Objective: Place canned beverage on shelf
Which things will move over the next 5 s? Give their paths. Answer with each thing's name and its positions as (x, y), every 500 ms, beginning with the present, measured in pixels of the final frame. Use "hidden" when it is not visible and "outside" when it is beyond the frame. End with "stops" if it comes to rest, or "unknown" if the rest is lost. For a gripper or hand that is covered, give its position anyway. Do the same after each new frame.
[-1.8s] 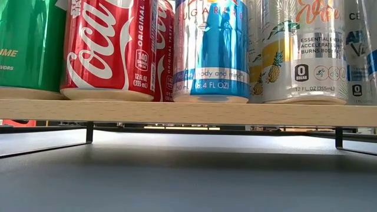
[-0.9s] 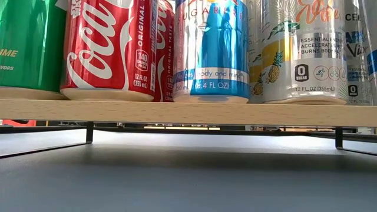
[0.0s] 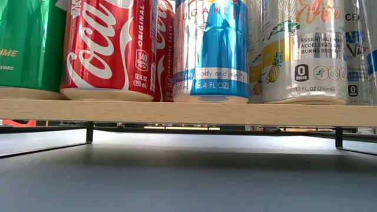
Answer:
silver and blue Celsius can: (372, 45) (370, 47) (365, 50) stops

